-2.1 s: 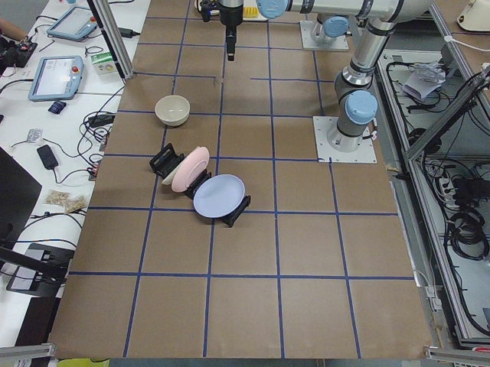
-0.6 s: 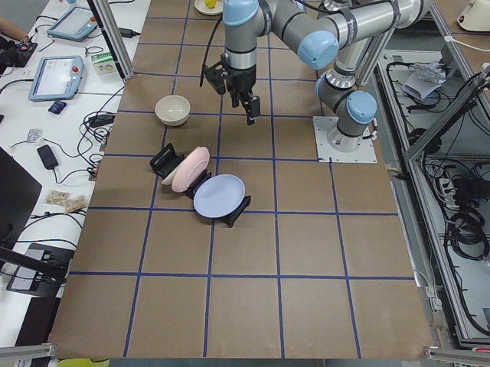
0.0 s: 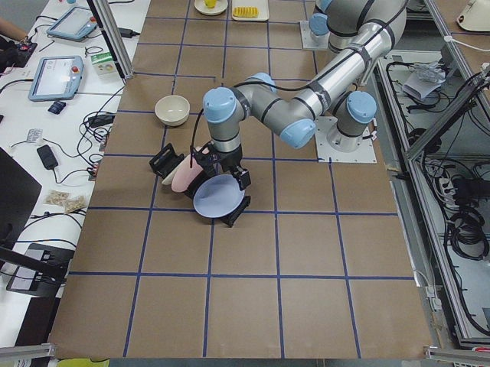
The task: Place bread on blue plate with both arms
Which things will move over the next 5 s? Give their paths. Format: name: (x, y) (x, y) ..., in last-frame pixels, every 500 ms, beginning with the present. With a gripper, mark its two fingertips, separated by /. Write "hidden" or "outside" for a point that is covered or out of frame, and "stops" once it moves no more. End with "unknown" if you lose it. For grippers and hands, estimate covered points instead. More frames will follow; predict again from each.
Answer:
blue plate: (219, 196) (219, 196) (219, 196) (218, 196) (217, 195) (219, 192) (228, 179) (238, 166) (239, 134) (232, 92) (226, 76)
yellow ridged bread: (245, 11) (245, 11) (245, 11) (245, 10) (246, 7) (247, 5) hidden hidden hidden hidden (237, 1)
robot's left gripper: (242, 189)/(227, 173) (239, 210)/(225, 195) (237, 215)/(224, 201) (236, 214)/(228, 206) (232, 210)/(230, 208) (230, 210)/(230, 210) (237, 209)/(237, 209) (253, 197)/(253, 197) (254, 147)/(254, 147) (237, 98)/(237, 98) (229, 90)/(229, 90)
robot's right gripper: outside (249, 4)/outside (247, 12)/(250, 3) (248, 18)/(251, 10) (249, 19)/(251, 14) (250, 6)/(250, 5) outside outside outside (243, 3)/(243, 2) (242, 5)/(243, 4)

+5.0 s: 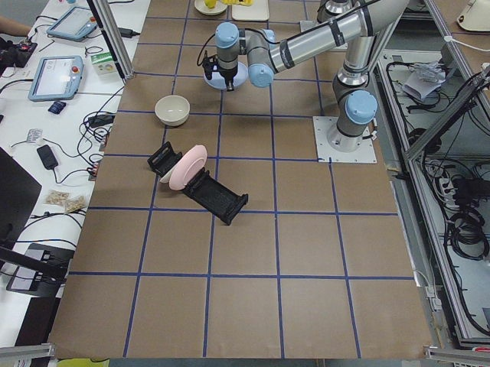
yellow ridged bread: (237, 1) (232, 2) (230, 14) (231, 31) (232, 49) (233, 69) (235, 72) stops
robot's left gripper: (229, 90)/(229, 90) (237, 89)/(237, 89) (237, 89)/(237, 89) (225, 86)/(222, 71) (222, 80)/(223, 64) (226, 65)/(229, 50) (229, 60)/(232, 44) (235, 64)/(236, 48) (235, 64)/(236, 48) (231, 63)/(232, 47) (228, 61)/(229, 45)
robot's right gripper: (242, 5)/(243, 4) (239, 6)/(239, 5) (233, 14)/(233, 13) (229, 34)/(230, 33) (233, 58)/(233, 57) (237, 73)/(237, 72) (239, 79)/(239, 77) (240, 81)/(241, 72) (237, 68)/(238, 57) (234, 31)/(234, 21) (240, 3)/outside

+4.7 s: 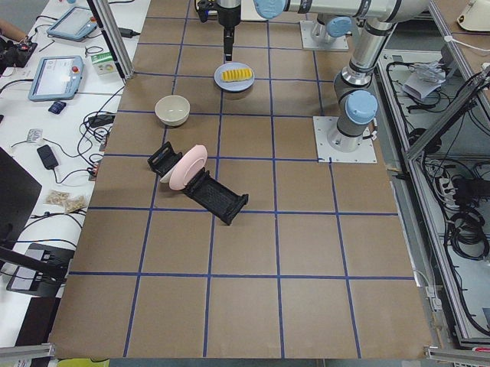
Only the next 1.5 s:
robot's right gripper: (235, 18)/(237, 8) outside outside outside

